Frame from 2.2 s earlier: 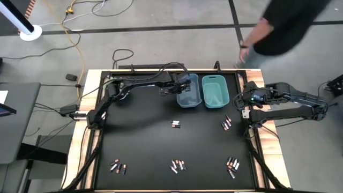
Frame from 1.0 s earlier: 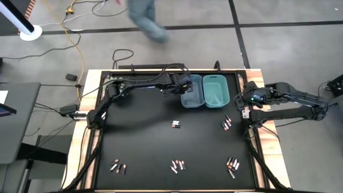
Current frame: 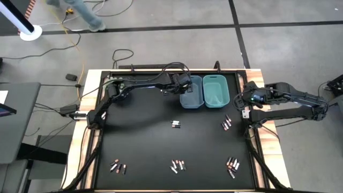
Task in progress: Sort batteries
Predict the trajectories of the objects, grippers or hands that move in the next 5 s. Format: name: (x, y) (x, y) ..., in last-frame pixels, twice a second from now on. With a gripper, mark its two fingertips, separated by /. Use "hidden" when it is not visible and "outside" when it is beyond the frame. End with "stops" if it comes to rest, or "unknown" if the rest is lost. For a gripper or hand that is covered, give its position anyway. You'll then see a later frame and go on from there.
robot's left gripper: (181, 91)/(183, 91) (180, 90)/(182, 90) (180, 88)/(183, 89) (173, 76)/(175, 77) (161, 67)/(163, 69) (149, 70)/(150, 72) (146, 71)/(148, 73) (149, 76)/(150, 77) stops
robot's right gripper: (239, 100)/(241, 99) (240, 100)/(241, 99) (240, 100)/(241, 99) (239, 100)/(241, 99) (222, 93)/(224, 92) (219, 109)/(221, 108) (234, 111)/(236, 110) (235, 115)/(240, 112) (234, 118)/(238, 115) (230, 119)/(234, 116) (226, 120)/(231, 117)

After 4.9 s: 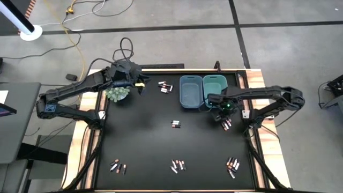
black and copper battery: (228, 118) (228, 118) (228, 118) (228, 118) (227, 118) (227, 118) (227, 115) (227, 110) (225, 102) hidden hidden
robot's left gripper: (149, 77)/(151, 79) (149, 77)/(151, 79) (149, 77)/(151, 79) (149, 77)/(151, 79) (149, 77)/(151, 79) (149, 77)/(151, 79) (149, 77)/(151, 79) (149, 77)/(151, 79) (149, 78)/(150, 80) (151, 83)/(152, 85) (152, 86)/(152, 89)
robot's right gripper: (225, 119)/(230, 116) (224, 119)/(229, 118) (225, 119)/(230, 118) (224, 117)/(230, 116) (226, 118)/(229, 117) (227, 117)/(229, 117) (225, 115)/(227, 115) (227, 110)/(228, 110) (223, 100)/(224, 100) (212, 91)/(213, 91) (212, 90)/(213, 90)

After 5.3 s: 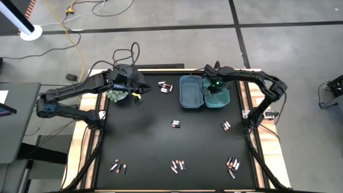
robot's left gripper: (152, 86)/(152, 89) (152, 86)/(152, 89) (152, 86)/(152, 89) (152, 86)/(152, 88) (156, 91)/(157, 93) (157, 104)/(157, 107) (159, 110)/(160, 112) (162, 113)/(162, 116) stops
robot's right gripper: (212, 93)/(213, 93) (211, 94)/(213, 93) (211, 92)/(215, 90) (218, 94)/(222, 93) (229, 108)/(233, 106) (230, 121)/(234, 119) (228, 120)/(231, 119) (228, 122)/(232, 119) (226, 123)/(229, 120) stops

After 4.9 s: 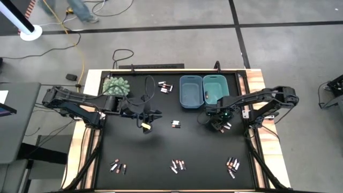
silver and black battery: (228, 124) (229, 124) (230, 123) hidden hidden (186, 91) (187, 94) (187, 96) (187, 97) stops
robot's left gripper: (162, 113)/(162, 116) (162, 113)/(162, 116) (162, 113)/(162, 116) (162, 102)/(162, 105) (155, 90)/(156, 93) (144, 80)/(145, 82) (140, 75)/(140, 77) (139, 74)/(140, 77) (139, 74)/(140, 77) (143, 81)/(144, 83) (152, 91)/(153, 94)
robot's right gripper: (225, 123)/(227, 121) (227, 123)/(228, 122) (227, 122)/(229, 121) (224, 110)/(225, 109) (206, 95)/(207, 94) (185, 87)/(187, 86) (184, 93)/(185, 92) (186, 96)/(187, 95) (185, 94)/(188, 92) (199, 85)/(203, 83) (222, 106)/(226, 103)

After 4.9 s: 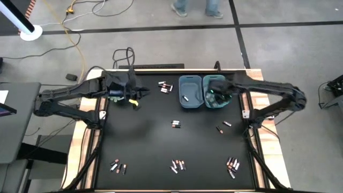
robot's left gripper: (150, 89)/(151, 92) (162, 104)/(162, 107) (168, 115)/(169, 117) (166, 118)/(166, 121) (166, 118)/(166, 121) (165, 118)/(165, 121) (164, 114)/(165, 117) (164, 104)/(164, 106) (155, 95)/(155, 98) (148, 85)/(149, 88) (147, 83)/(148, 86)
robot's right gripper: (219, 101)/(223, 99) (229, 117)/(233, 115) (227, 123)/(230, 119) (226, 125)/(228, 121) (227, 126)/(229, 124) (226, 124)/(227, 123) (224, 120)/(225, 119) (196, 103)/(197, 103) (185, 94)/(186, 93) (188, 97)/(189, 96) (187, 97)/(188, 95)

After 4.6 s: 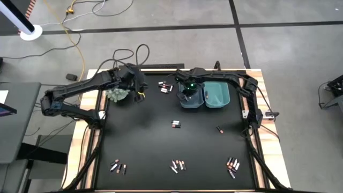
robot's left gripper: (148, 85)/(148, 87) (147, 83)/(147, 85) (147, 83)/(147, 85) (147, 83)/(147, 85) (147, 83)/(147, 85) (147, 83)/(148, 85) (153, 94)/(153, 97) (154, 105)/(154, 107) (153, 111)/(154, 114) stops
robot's right gripper: (187, 97)/(188, 96) (187, 97)/(188, 95) (187, 97)/(189, 96) (188, 97)/(190, 96) (187, 98)/(192, 95) (192, 90)/(196, 87) (214, 108)/(220, 104) (221, 126)/(226, 122) (219, 131)/(224, 126) (217, 132)/(220, 129) (218, 131)/(219, 130)

